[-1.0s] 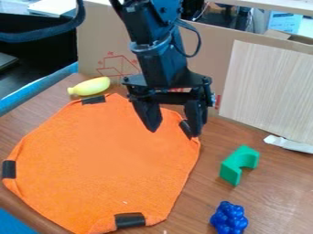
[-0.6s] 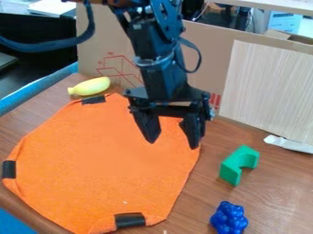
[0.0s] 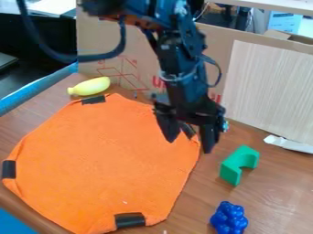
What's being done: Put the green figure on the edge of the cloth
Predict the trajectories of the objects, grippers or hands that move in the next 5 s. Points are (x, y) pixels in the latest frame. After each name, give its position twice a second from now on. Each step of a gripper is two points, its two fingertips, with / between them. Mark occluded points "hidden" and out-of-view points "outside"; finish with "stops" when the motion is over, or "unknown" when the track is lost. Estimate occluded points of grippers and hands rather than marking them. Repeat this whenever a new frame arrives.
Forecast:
green arch block: (239, 164) (239, 164) (239, 164) (239, 164) (240, 166) (227, 164) (179, 139) (95, 151) (63, 154) (50, 153) (43, 158)
black robot gripper: (171, 142)/(207, 153) (194, 141)/(228, 155) (211, 147)/(245, 161) (225, 153)/(257, 166) (228, 162)/(249, 170) (214, 163)/(230, 168) (165, 140)/(182, 144) (81, 153)/(99, 156) (49, 158)/(67, 157) (37, 159)/(53, 155) (27, 165)/(45, 159)

